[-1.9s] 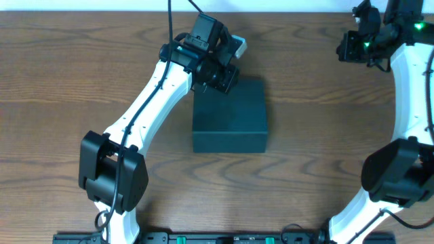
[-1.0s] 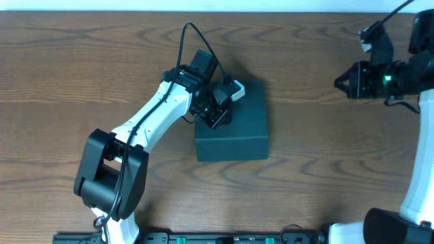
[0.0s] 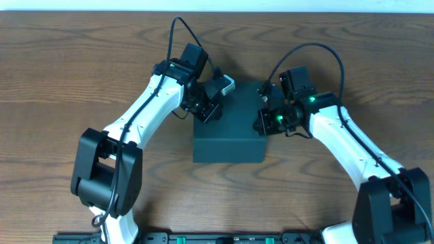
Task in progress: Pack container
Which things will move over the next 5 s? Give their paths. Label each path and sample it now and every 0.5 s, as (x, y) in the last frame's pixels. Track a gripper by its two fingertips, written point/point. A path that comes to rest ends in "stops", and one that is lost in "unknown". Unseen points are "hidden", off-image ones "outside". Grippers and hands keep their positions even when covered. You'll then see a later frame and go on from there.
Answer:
robot's left gripper: (219, 117)/(219, 117) (221, 117)/(221, 117) (223, 121)/(223, 121) (223, 121)/(224, 121) (223, 121)/(224, 121) (224, 121)/(224, 121) (224, 121)/(224, 121) (226, 97)/(227, 97) (239, 107)/(239, 108) (236, 120)/(236, 121) (236, 120)/(237, 120)
robot's right gripper: (254, 127)/(254, 127) (251, 127)/(251, 127) (251, 127)/(251, 127) (260, 132)/(260, 132) (244, 166)/(244, 166) (237, 147)/(237, 147) (243, 144)/(243, 144) (295, 130)/(295, 130) (291, 130)/(291, 130) (272, 144)/(272, 144) (242, 145)/(242, 145)

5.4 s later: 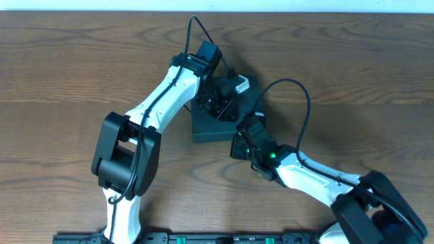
robot's left gripper: (235, 121)/(236, 121) (235, 121)/(235, 121) (236, 115)/(236, 115) (224, 87)/(224, 87) (210, 73)/(226, 81) (175, 66)/(206, 68) (105, 56)/(142, 51) (103, 67)/(141, 62) (101, 70)/(139, 65) (67, 95)/(115, 92) (85, 149)/(126, 144)
robot's right gripper: (238, 141)/(238, 141) (245, 134)/(245, 134) (279, 122)/(279, 122) (299, 114)/(299, 114) (298, 106)/(318, 114) (308, 92)/(342, 99) (314, 74)/(347, 74) (310, 81)/(342, 83) (309, 85)/(340, 87) stops

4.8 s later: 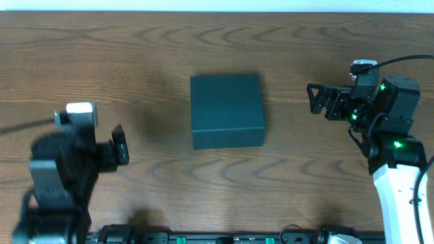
robot's left gripper: (76, 130)/(120, 127) (98, 159)/(133, 153) (105, 163)/(138, 157) stops
robot's right gripper: (309, 85)/(340, 87) (308, 86)/(340, 87) (309, 86)/(340, 87) (309, 86)/(340, 87) (308, 86)/(340, 87) (306, 94)/(338, 94) (298, 138)/(336, 119) (287, 164)/(323, 145) (285, 166)/(318, 152) (283, 168)/(315, 155) (283, 168)/(315, 156)

